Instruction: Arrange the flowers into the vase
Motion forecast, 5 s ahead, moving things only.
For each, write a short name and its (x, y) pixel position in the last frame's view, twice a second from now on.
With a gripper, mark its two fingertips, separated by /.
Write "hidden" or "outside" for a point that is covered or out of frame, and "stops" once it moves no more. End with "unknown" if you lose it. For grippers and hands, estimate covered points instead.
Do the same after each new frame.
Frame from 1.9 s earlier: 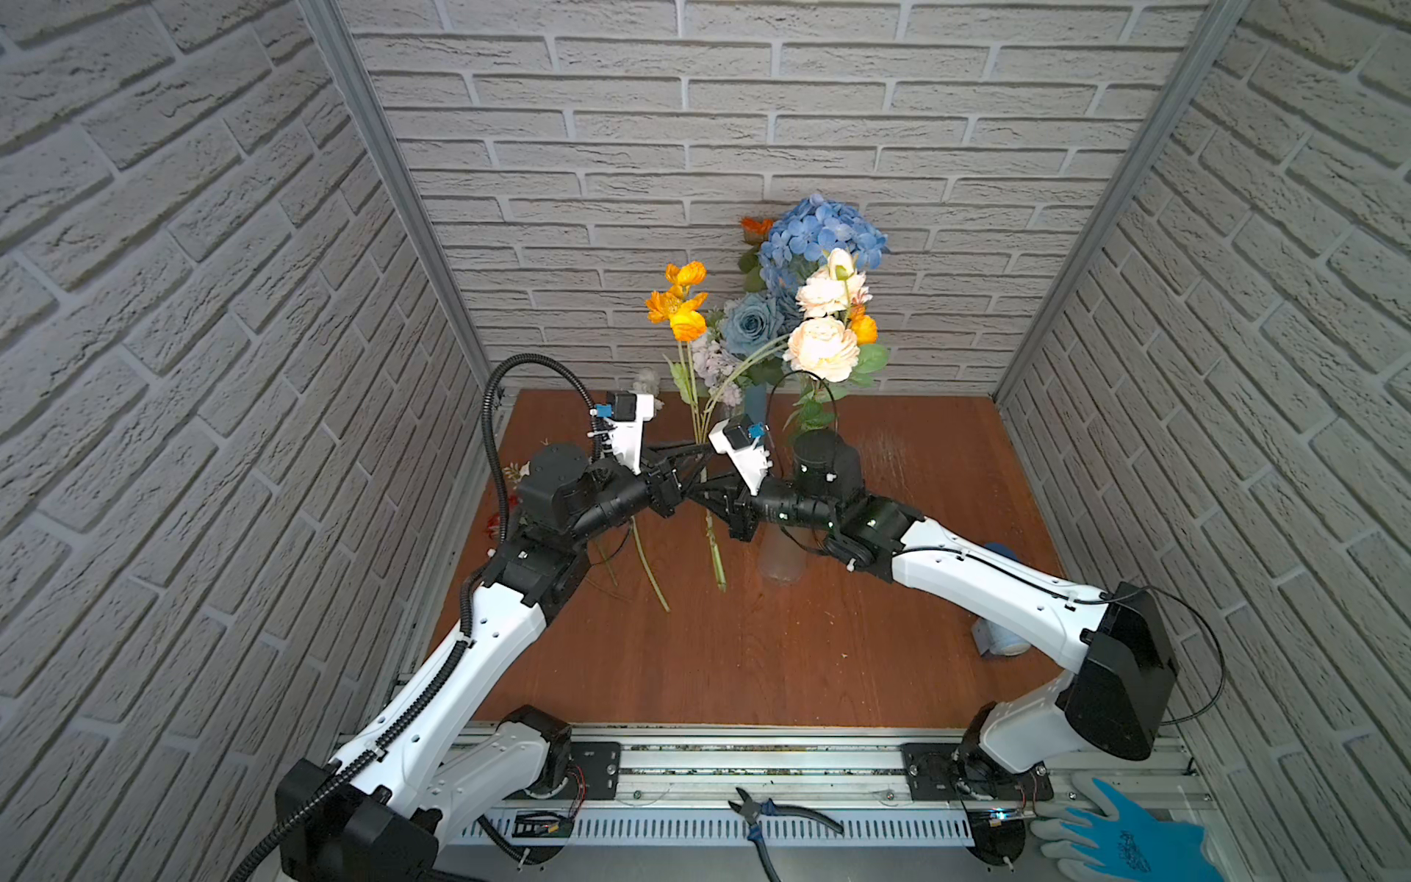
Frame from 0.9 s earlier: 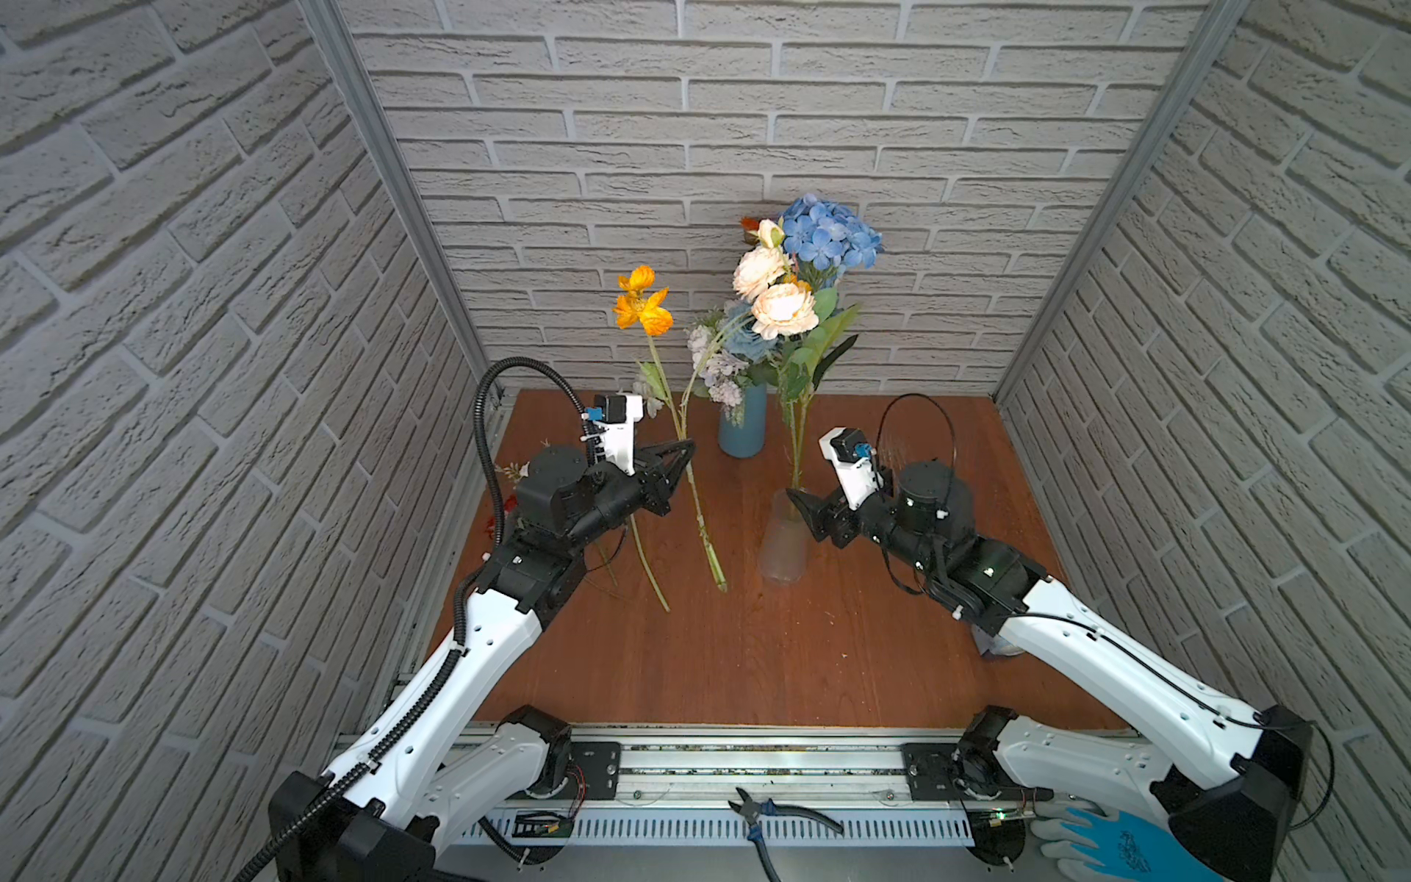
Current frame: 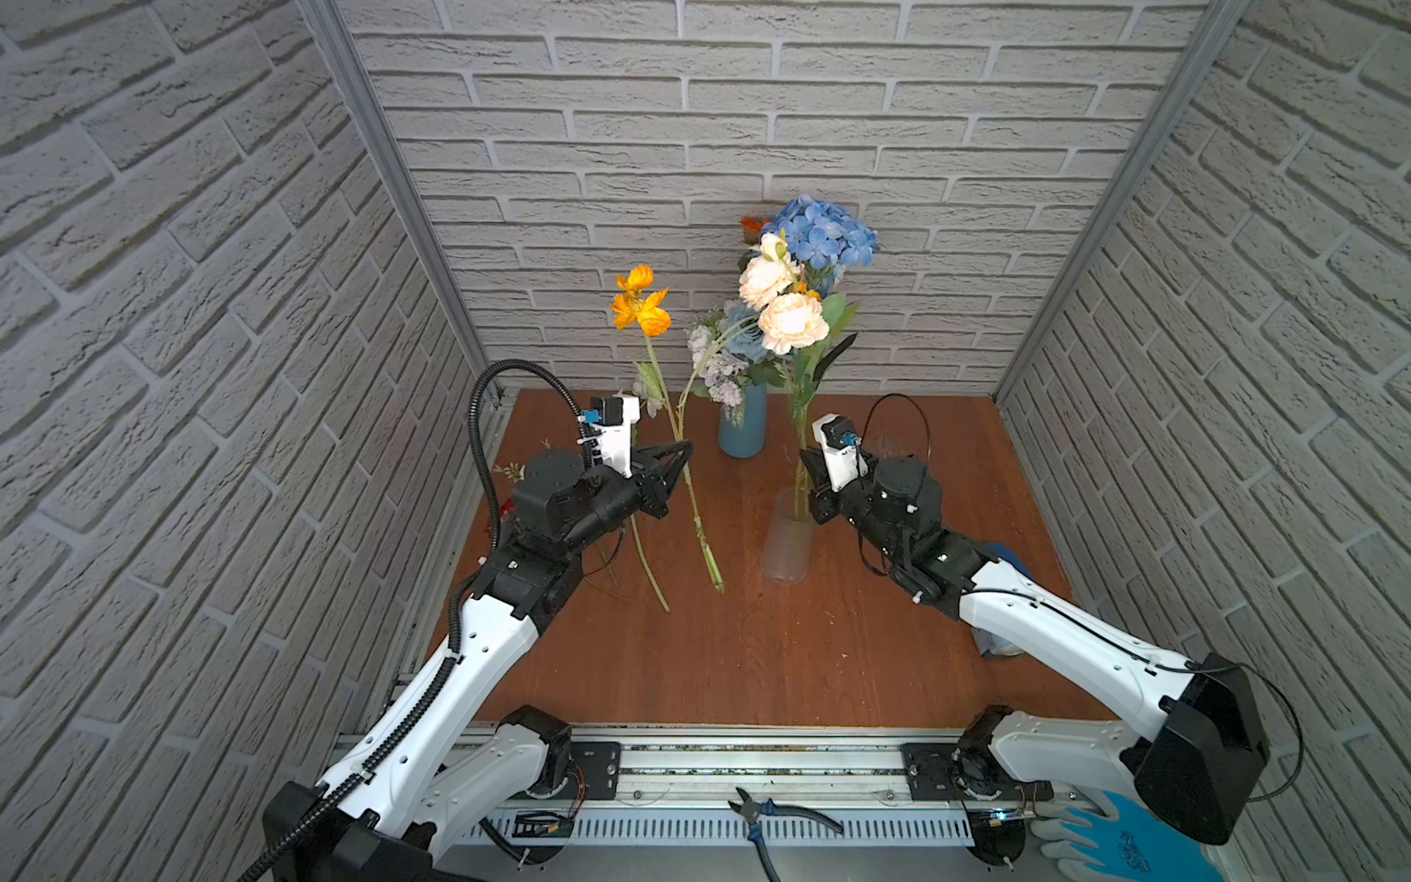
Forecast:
orange poppy stem: (683, 370) (672, 377) (639, 384) (600, 370) (603, 370) (608, 383) (582, 367) (707, 313) (798, 313) (869, 319) (903, 375)
peach rose stem: (794, 353) (802, 364) (783, 379) (795, 376) (771, 374) (752, 383) stops
robot's left gripper: (690, 446)/(692, 446) (677, 450)/(678, 450) (637, 450)/(639, 450) (600, 433)/(601, 432) (606, 439)/(608, 439) (630, 459)/(632, 459) (624, 454)/(625, 454) (713, 418)/(714, 419) (801, 431)/(803, 432) (820, 400)/(821, 401) (842, 433)/(843, 434)
robot's right gripper: (801, 451)/(803, 450) (814, 467)/(816, 465) (819, 472)/(821, 471) (817, 470)/(819, 469) (803, 483)/(821, 469) (816, 473)/(842, 456) (835, 482)/(862, 468) (835, 488)/(862, 475) (873, 493)/(904, 485) (884, 502)/(915, 497) (881, 503)/(913, 497)

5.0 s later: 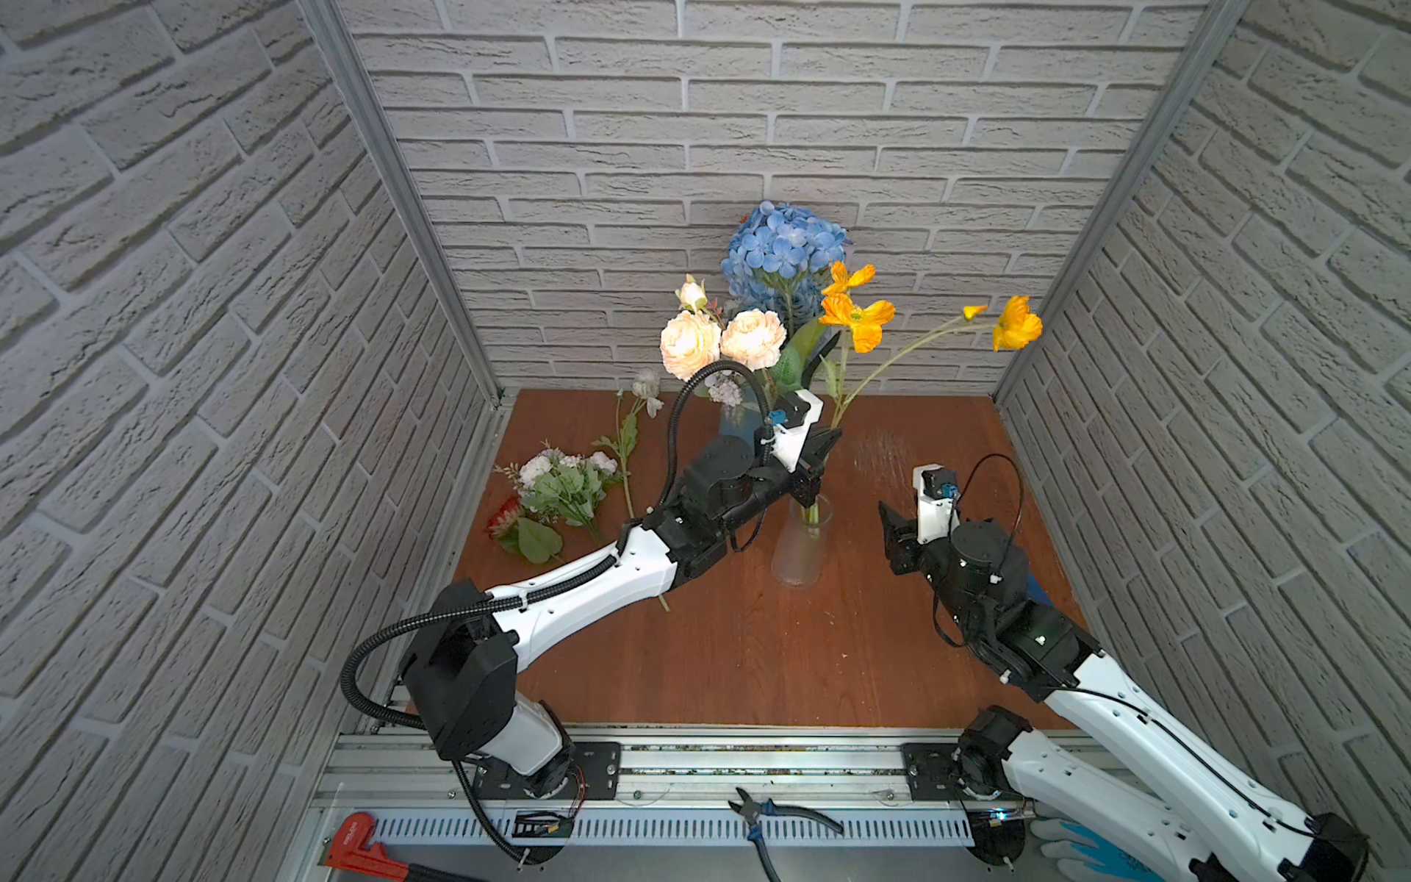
orange poppy stem: (904, 370) (895, 441) (902, 443) stops
white poppy stem: (637, 467) (637, 467) (637, 467) (637, 467) (637, 467) (637, 467) (637, 467) (636, 469) (635, 470) (624, 467) (672, 492)
robot's left gripper: (841, 429)/(843, 430) (833, 473)/(851, 487) (806, 470)/(855, 506) (703, 502)/(756, 520) (570, 537)/(614, 510) (544, 546)/(582, 513) stops
robot's right gripper: (881, 503)/(913, 497) (879, 503)/(911, 497) (865, 505)/(925, 497) (840, 511)/(885, 497) (726, 569)/(756, 548) (628, 568)/(656, 554) (631, 549)/(647, 541) (639, 553)/(653, 546) (634, 563)/(655, 553) (639, 562)/(640, 562) (702, 601)/(704, 600)

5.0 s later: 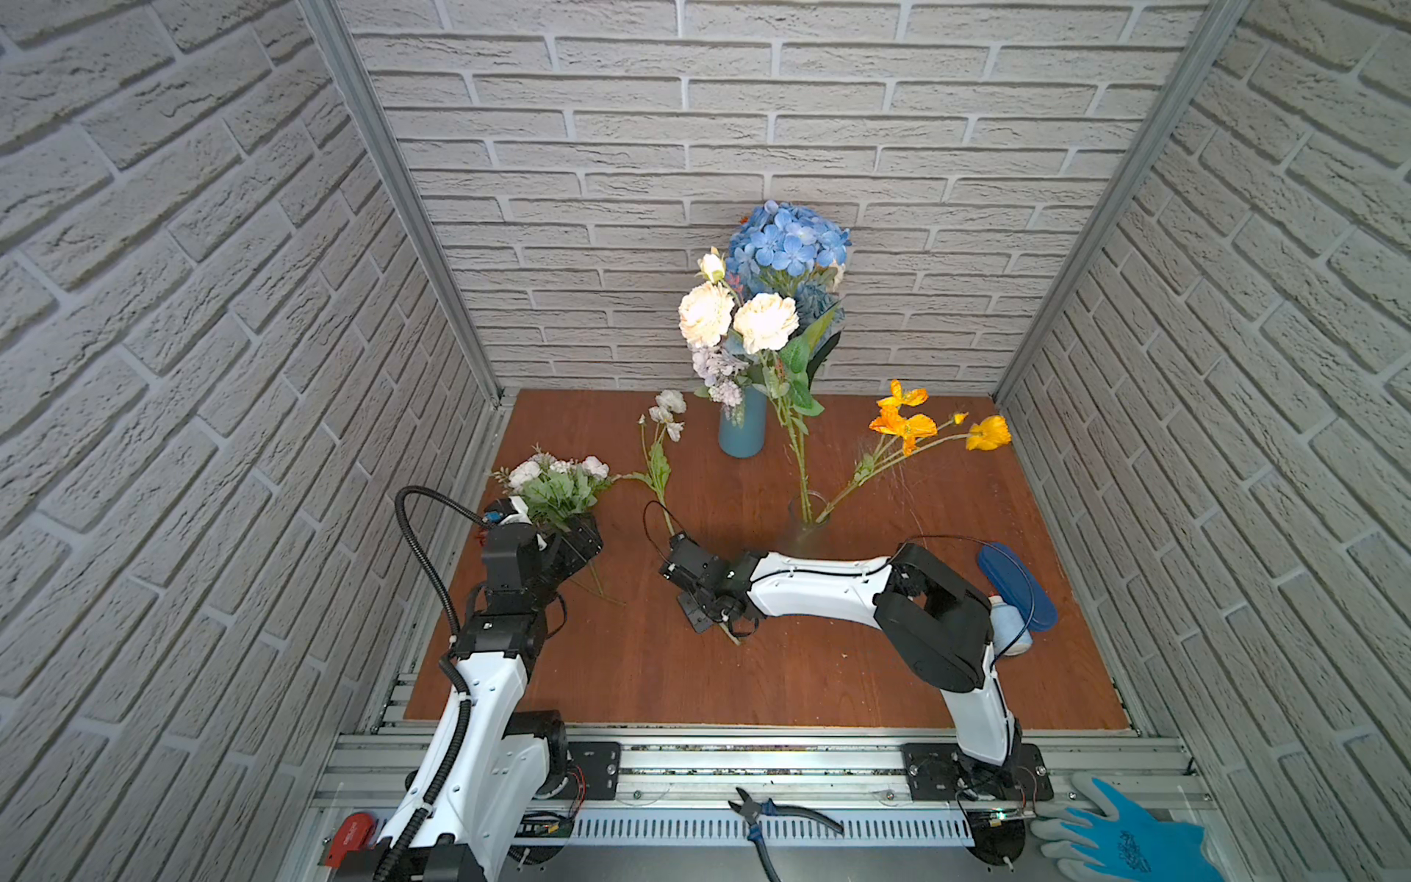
white poppy stem: (672, 492) (677, 496) (679, 496) (679, 496) (671, 511) (651, 447) (662, 363) (744, 267) (763, 300) (763, 326) (763, 353)
robot's right gripper: (702, 601)/(704, 600) (675, 591)/(697, 578) (662, 543)/(676, 536) (667, 542)/(676, 537) (672, 550)/(674, 549) (678, 511)/(679, 509) (708, 501)/(709, 499) (764, 441)/(765, 439) (762, 437)/(763, 435) (783, 459)/(784, 458) (784, 497)/(793, 490)

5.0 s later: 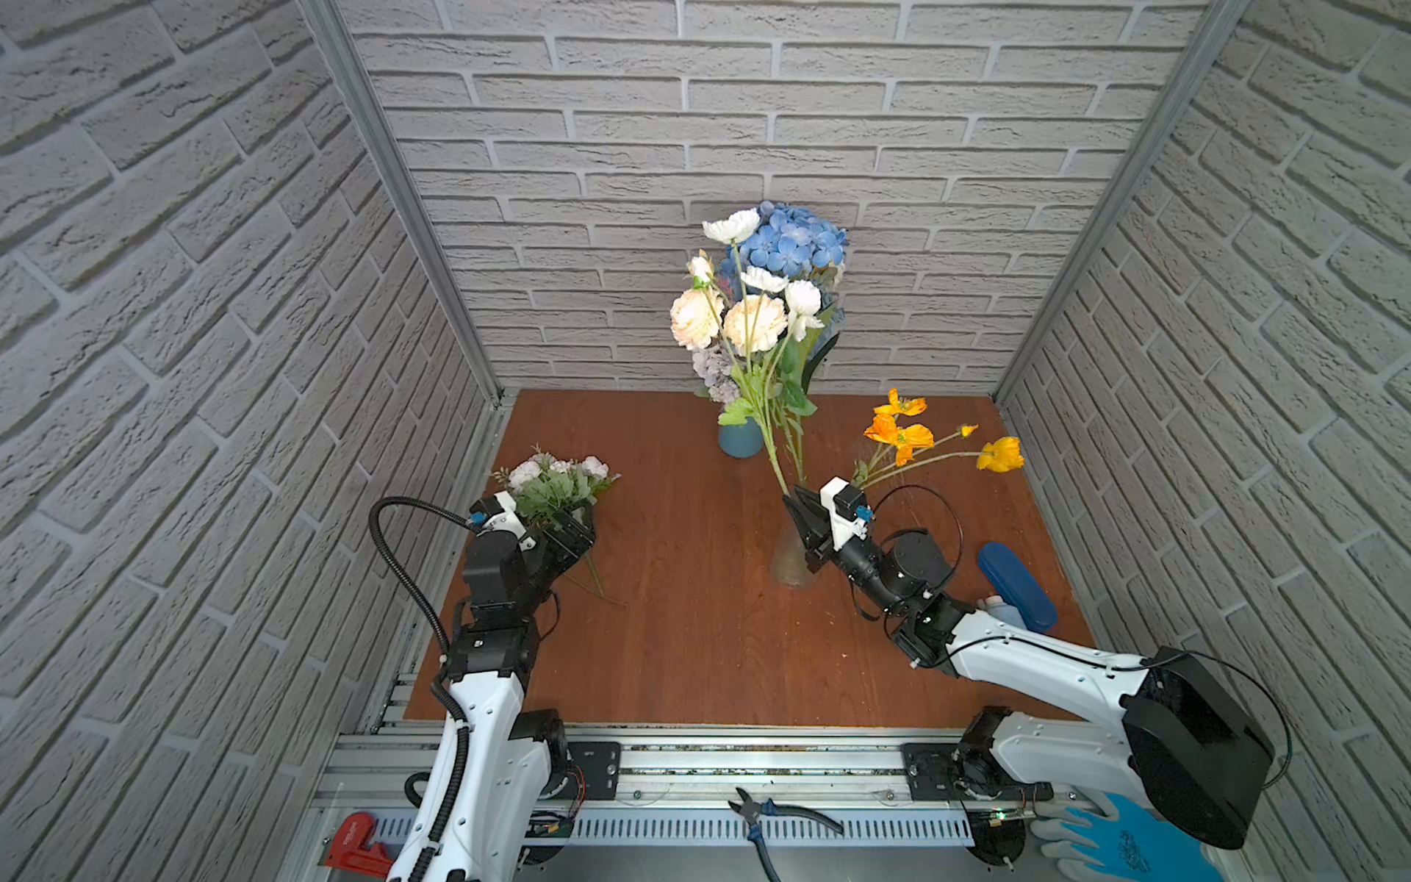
red flower: (533, 540) (533, 540) (533, 540) (533, 540) (533, 540) (533, 540) (514, 522) (495, 503) (541, 450) (652, 410) (750, 407)
robot's left gripper: (557, 534)/(587, 503) (542, 527)/(575, 493) (506, 508)/(544, 470) (517, 567)/(540, 525) (545, 579)/(561, 549) (552, 571)/(561, 558) (551, 564)/(552, 563) (524, 537)/(524, 536) (531, 477)/(531, 476) (671, 443)/(672, 443) (765, 462)/(766, 463)
robot's right gripper: (784, 497)/(793, 490) (797, 502)/(821, 480) (748, 527)/(771, 497) (685, 570)/(705, 542) (680, 575)/(700, 548) (685, 567)/(706, 540) (682, 571)/(710, 535) (682, 574)/(719, 529) (697, 584)/(733, 537) (746, 608)/(787, 569) (818, 568)/(870, 544)

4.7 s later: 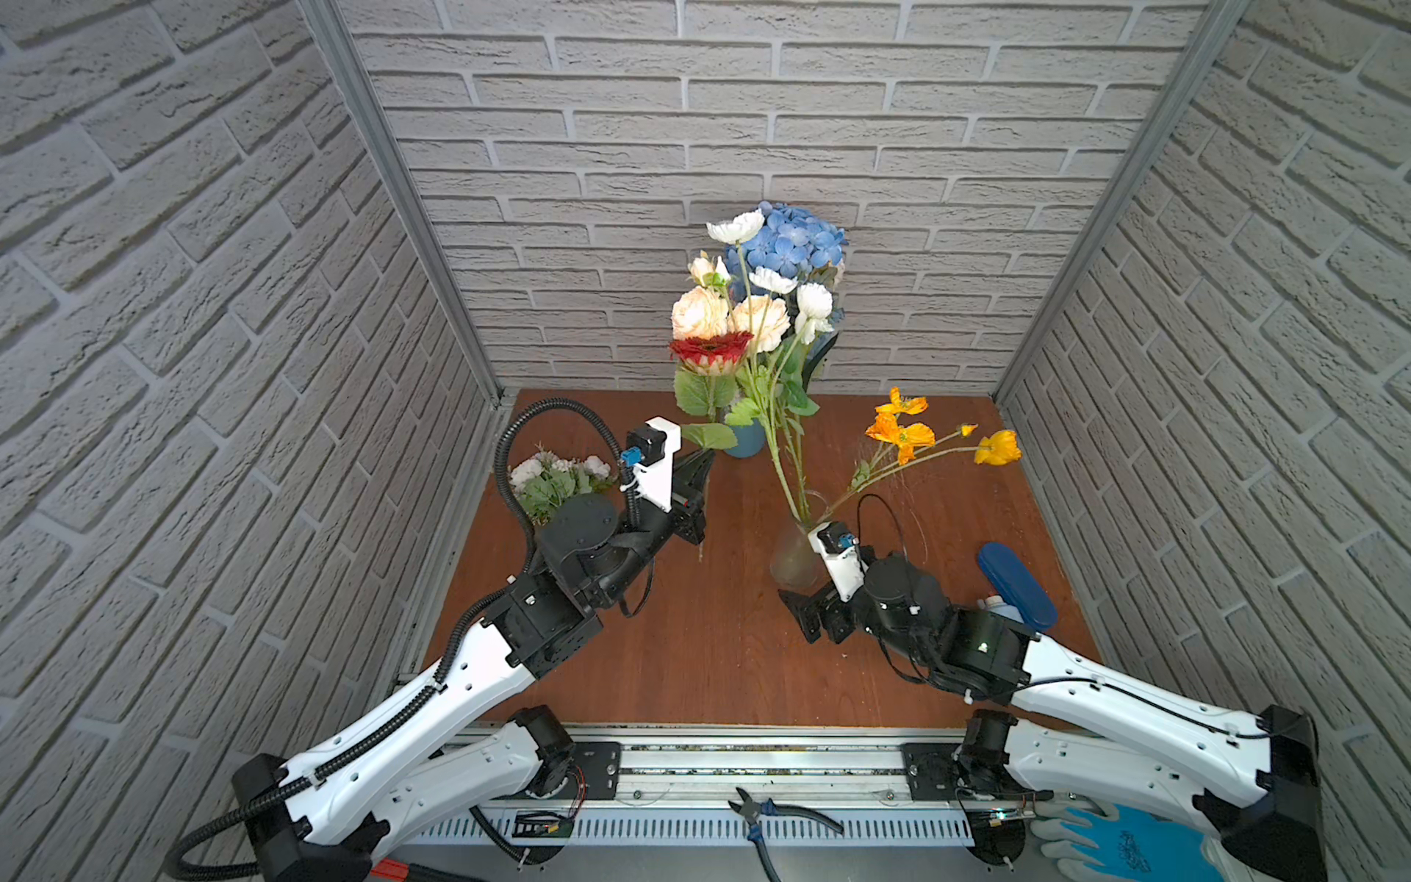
red flower: (708, 401) (778, 410) (818, 423) (833, 428) (827, 421) (818, 412) (838, 405) (806, 412) (792, 410) (786, 432) (803, 460)
robot's left gripper: (712, 450)/(712, 451) (774, 467)/(775, 468) (801, 474)/(802, 475) (811, 481)/(812, 482) (807, 471)/(808, 472) (814, 477)/(814, 477) (784, 460)/(835, 509) (650, 453)/(707, 469) (605, 474)/(658, 468) stops
robot's right gripper: (779, 592)/(824, 558) (818, 570)/(869, 544) (842, 511)/(876, 481) (811, 499)/(830, 471) (787, 515)/(799, 495) (791, 500)/(794, 495) (801, 490)/(802, 488) (806, 480)/(807, 479) (802, 468)/(803, 466) (801, 481)/(802, 479) (797, 501)/(810, 491)

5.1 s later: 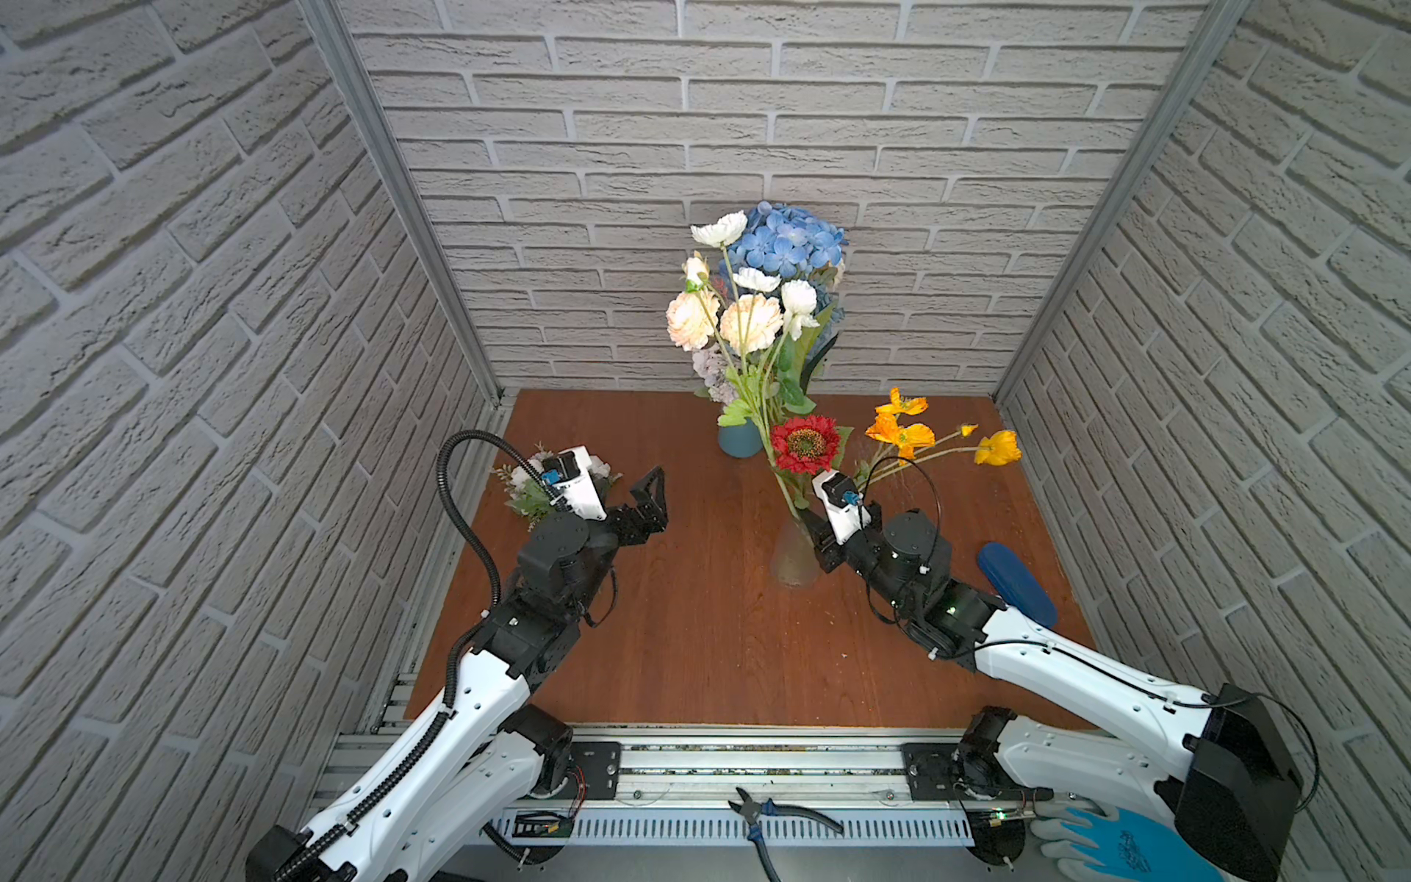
white poppy stem: (756, 355) (756, 355) (756, 355) (756, 355) (756, 355) (756, 355) (756, 355) (760, 355) (861, 378) (865, 368) (838, 348)
white and lilac bouquet: (560, 498) (560, 498) (560, 498) (560, 498) (560, 498) (562, 496) (560, 465) (578, 368) (755, 368) (796, 370) (794, 366)
robot's left gripper: (611, 481)/(659, 469) (599, 489)/(647, 472) (552, 509)/(600, 481) (549, 547)/(573, 524) (569, 568)/(588, 554) (590, 562)/(593, 560) (593, 532)/(594, 530) (612, 458)/(613, 458) (730, 479)/(732, 480) (756, 476)/(758, 478) (758, 480)/(760, 482)
robot's right gripper: (796, 502)/(812, 490) (809, 518)/(832, 502) (807, 548)/(851, 510) (777, 557)/(815, 520) (774, 552)/(812, 517) (772, 549)/(809, 514) (772, 543)/(809, 509) (752, 510)/(778, 482) (733, 491)/(752, 462) (754, 482)/(772, 452) (755, 480)/(768, 447)

